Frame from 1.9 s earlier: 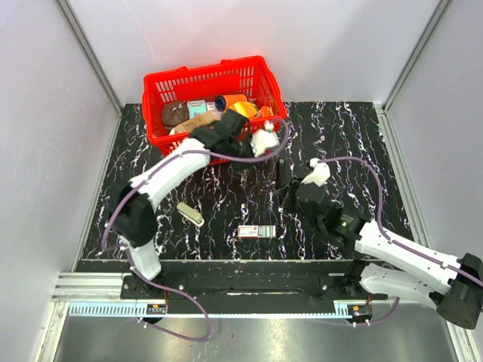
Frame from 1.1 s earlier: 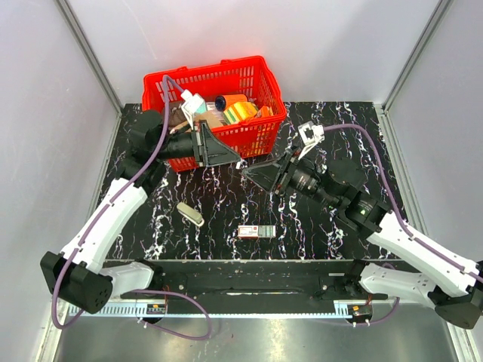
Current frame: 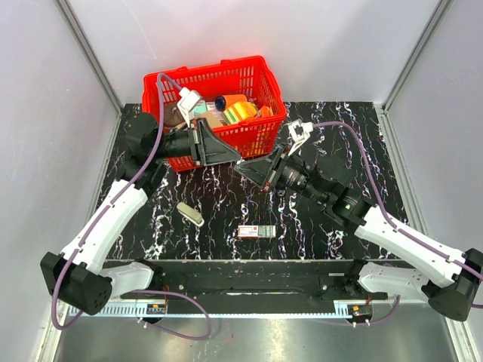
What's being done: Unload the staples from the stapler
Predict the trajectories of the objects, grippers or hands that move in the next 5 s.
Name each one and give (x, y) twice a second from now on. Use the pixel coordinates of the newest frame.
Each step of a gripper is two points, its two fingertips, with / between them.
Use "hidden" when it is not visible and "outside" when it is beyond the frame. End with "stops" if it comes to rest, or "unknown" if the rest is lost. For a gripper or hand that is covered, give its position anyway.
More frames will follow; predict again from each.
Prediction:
robot's left gripper: (240, 154)/(240, 155) (238, 153)/(240, 158) (212, 156)/(223, 165) (203, 176)/(212, 187) (204, 179)/(213, 190) (207, 180)/(215, 192) stops
robot's right gripper: (236, 165)/(238, 164) (241, 169)/(242, 168) (260, 205)/(263, 205) (265, 227)/(268, 227) (265, 230)/(268, 230) (265, 232)/(267, 232) stops

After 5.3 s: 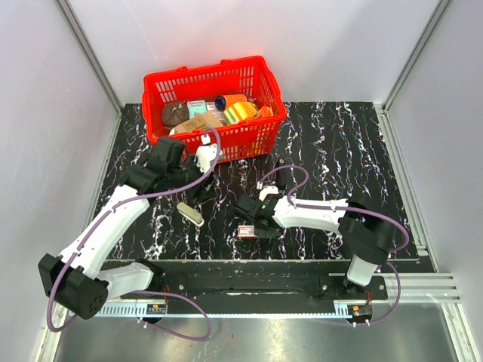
red and white staple box with sliding tray: (257, 232) (257, 232) (256, 231) (256, 231) (256, 231) (255, 231) (254, 231) (254, 232) (252, 232) (249, 233) (246, 233)
robot's left gripper: (209, 183)/(217, 195) (209, 184)/(217, 196) (209, 184)/(218, 197) (214, 188)/(221, 201) (224, 210)/(228, 222) (229, 211)/(232, 223) (231, 214)/(234, 226) stops
robot's right gripper: (265, 234)/(267, 234) (265, 234)/(268, 234) (263, 233)/(271, 233) (271, 226)/(276, 227) (283, 233)/(287, 235) (276, 228)/(279, 231) (273, 229)/(276, 231) (272, 229)/(274, 231) (269, 229)/(271, 230) (260, 230)/(262, 231) (256, 229)/(258, 231)

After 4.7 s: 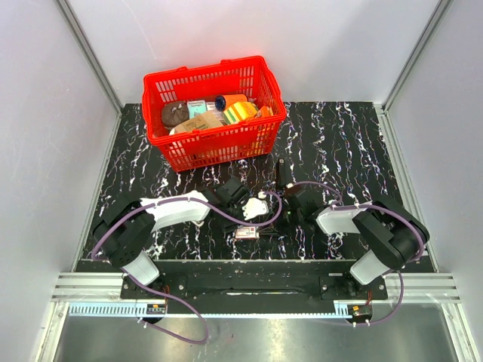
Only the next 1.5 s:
robot's left gripper: (232, 216)/(234, 228) (231, 217)/(234, 228) (231, 217)/(233, 227) (213, 160)/(227, 184)
robot's right gripper: (258, 230)/(260, 231) (255, 229)/(258, 231) (255, 230)/(260, 233) (260, 210)/(280, 216)

